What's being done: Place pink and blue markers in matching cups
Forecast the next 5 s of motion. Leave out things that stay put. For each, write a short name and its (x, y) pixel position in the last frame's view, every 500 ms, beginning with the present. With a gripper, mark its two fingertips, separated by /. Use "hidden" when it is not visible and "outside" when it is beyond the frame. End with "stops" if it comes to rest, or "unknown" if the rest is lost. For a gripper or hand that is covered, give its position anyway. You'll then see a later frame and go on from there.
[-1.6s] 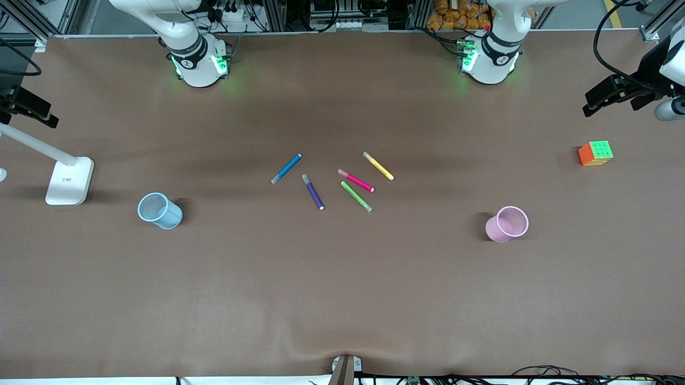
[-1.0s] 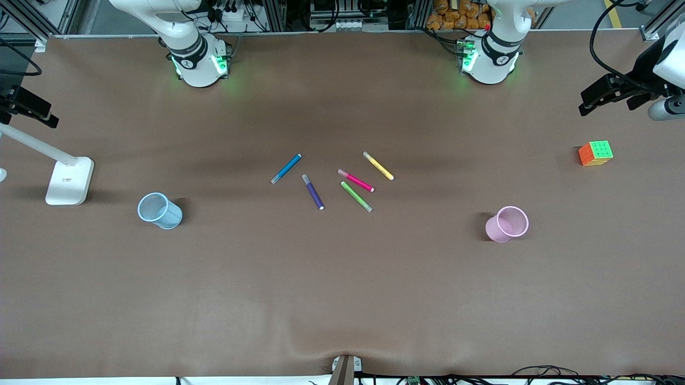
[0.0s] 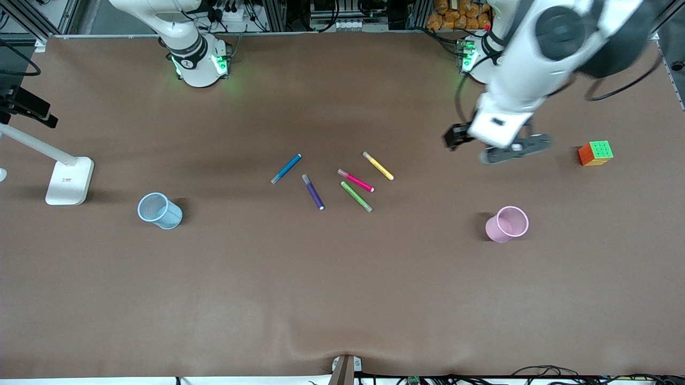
pink marker: (356, 181) (356, 181) (356, 181) (356, 181) (356, 181) (356, 181) (356, 181) (354, 184) (350, 188) (373, 194) (403, 199)
robot's left gripper: (454, 149)/(490, 138) (383, 163)/(412, 148) (345, 169)/(368, 154) (336, 178)/(352, 165) (335, 176)/(347, 164) (337, 175)/(348, 166) (339, 177)/(349, 169) (341, 176)/(347, 171) (337, 179)/(341, 176) (346, 180)/(350, 176) (385, 184)/(390, 180)
robot's right gripper: (11, 121)/(55, 124) (10, 121)/(55, 124) (16, 126)/(60, 130) (34, 147)/(75, 150) (53, 166)/(92, 170) (79, 157)/(114, 167) (111, 151)/(143, 167) (141, 149)/(169, 169) (165, 147)/(191, 168) (173, 145)/(197, 167) (202, 154)/(225, 176)

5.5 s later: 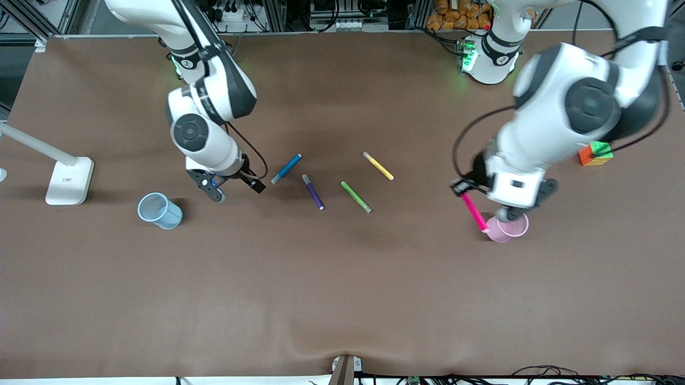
pink marker: (474, 212) (515, 218) (523, 215) (522, 203) (516, 204) (513, 207) (512, 210) (509, 213) (505, 219) stops
blue marker: (286, 169) (286, 169) (286, 169) (286, 169) (288, 169) (261, 171) (197, 188) (135, 205) (135, 212) (143, 216) (146, 217)
robot's left gripper: (458, 190)/(463, 187) (506, 197)/(511, 194) (516, 198)/(520, 195) (521, 190)/(524, 187) (516, 193)/(518, 190) (514, 197)/(516, 193) (515, 200)/(516, 196) (514, 204)/(515, 199) (517, 214)/(521, 196) (538, 226)/(542, 200) (555, 210)/(565, 187)
robot's right gripper: (240, 165)/(260, 186) (268, 172)/(282, 187) (268, 174)/(279, 187) (272, 177)/(279, 185) (275, 179)/(278, 183) (251, 177)/(254, 181) (178, 207)/(182, 210) (102, 227)/(109, 230) (116, 235)/(122, 237) (122, 236)/(128, 239) (124, 239)/(130, 241)

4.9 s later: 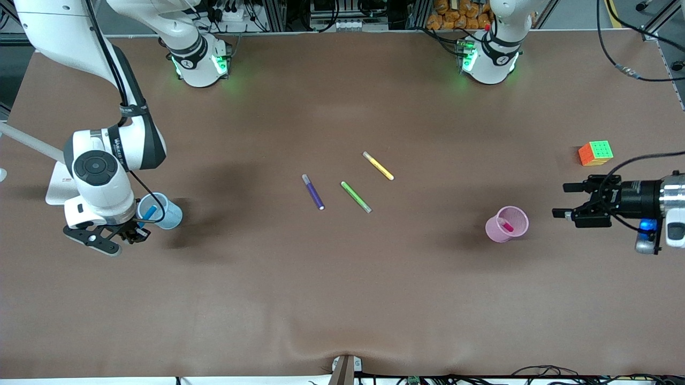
robot's left gripper: (554, 213)/(563, 189) (568, 185)/(582, 164) (576, 151)/(597, 134) (585, 133)/(609, 119) (604, 130)/(638, 119) (616, 126)/(659, 116) (596, 113)/(638, 105) (572, 106)/(614, 99) (573, 100)/(618, 98) (570, 96)/(615, 94) (567, 95)/(613, 94)
robot's right gripper: (124, 239)/(130, 241) (127, 235)/(133, 238) (127, 232)/(137, 238) (96, 228)/(127, 244) (92, 220)/(120, 240) (66, 195)/(96, 210) (30, 176)/(67, 181) (19, 157)/(61, 161) (23, 147)/(67, 148) (11, 142)/(58, 142) (5, 125)/(53, 124)

